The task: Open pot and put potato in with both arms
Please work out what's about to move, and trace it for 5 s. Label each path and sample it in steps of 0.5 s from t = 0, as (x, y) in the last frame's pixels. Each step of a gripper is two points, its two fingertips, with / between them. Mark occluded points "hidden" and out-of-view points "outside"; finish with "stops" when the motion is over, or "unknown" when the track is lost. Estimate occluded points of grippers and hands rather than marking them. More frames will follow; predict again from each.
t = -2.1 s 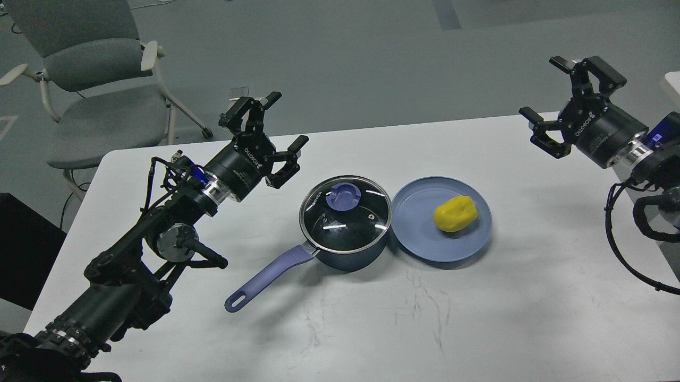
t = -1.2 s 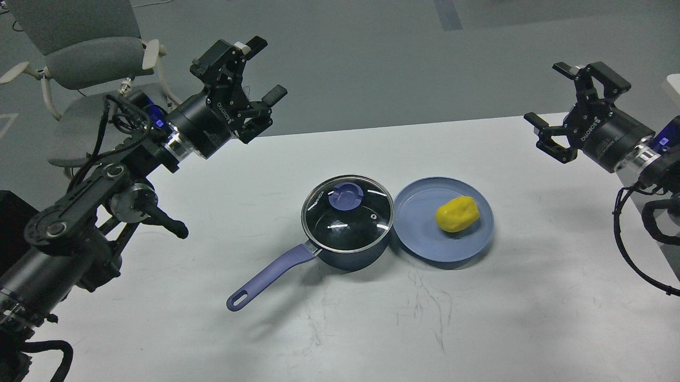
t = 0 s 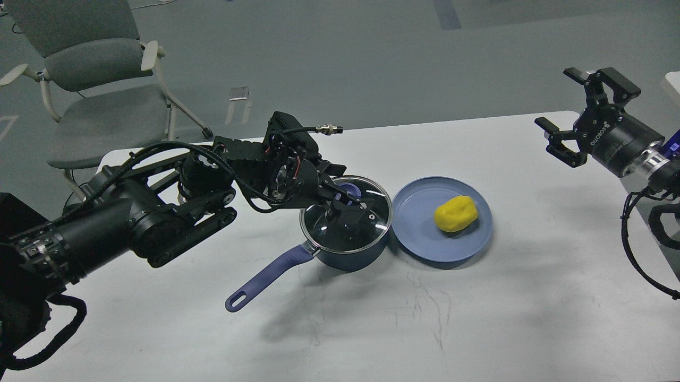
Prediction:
glass lid with blue knob: (345, 213) (345, 213) (345, 211) (280, 191) (235, 205) (230, 221) (226, 237) (224, 243) stops
robot's left gripper: (374, 201)/(348, 170) (369, 213)/(344, 184) (362, 204)/(353, 194) (312, 172)/(303, 163) (243, 197)/(232, 190) (234, 219)/(222, 212) (236, 229)/(221, 221) (239, 241)/(209, 226) (238, 148)/(211, 156) (217, 18)/(227, 61) (223, 18)/(232, 61)
robot's right gripper: (571, 69)/(541, 115) (571, 70)/(542, 116) (570, 71)/(541, 116) (569, 72)/(540, 117) (568, 72)/(539, 118) (572, 71)/(543, 117) (573, 70)/(543, 116) (576, 69)/(547, 115) (598, 37)/(567, 88) (483, 78)/(505, 96) (474, 188)/(495, 154)

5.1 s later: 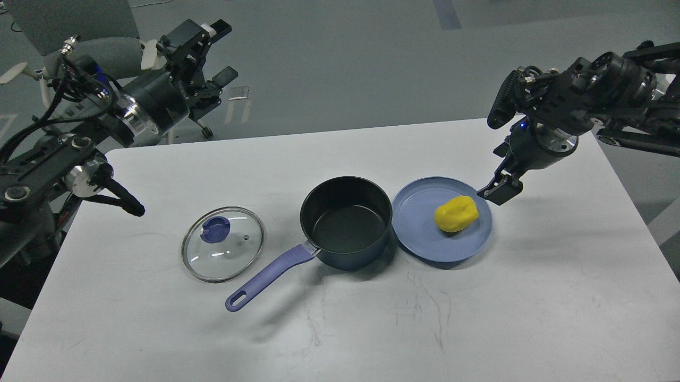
yellow potato: (456, 214) (456, 214) (456, 214) (456, 214) (457, 214) (447, 192) (408, 174) (361, 206) (354, 212) (361, 208) (356, 213)
robot's right gripper: (484, 194)/(500, 156) (471, 226)/(477, 185) (455, 231)/(459, 190) (453, 237)/(457, 197) (450, 227)/(452, 214) (450, 203)/(450, 203) (407, 163)/(407, 163) (346, 208)/(346, 208) (344, 213)/(344, 213) (346, 213)/(351, 206) (346, 217)/(364, 194)

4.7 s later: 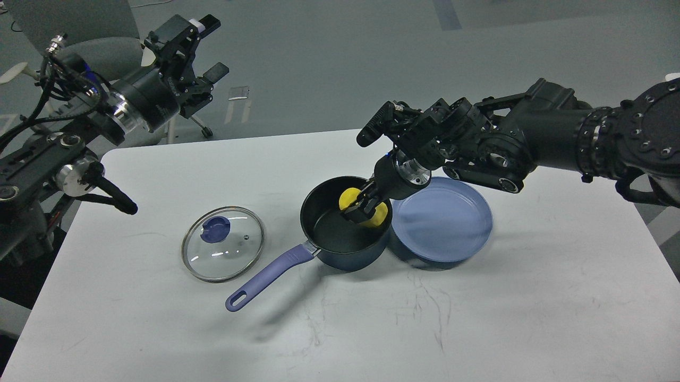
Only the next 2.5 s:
yellow potato: (363, 207) (349, 218) (345, 233) stops
robot's left gripper: (211, 12)/(223, 57) (210, 12)/(222, 56) (210, 12)/(222, 56) (215, 15)/(226, 59) (221, 27)/(237, 70) (238, 57)/(257, 97)
robot's right gripper: (347, 212)/(357, 199) (344, 219)/(366, 191) (332, 208)/(356, 180) (363, 90)/(394, 92) (483, 13)/(473, 60) (523, 61)/(495, 105)

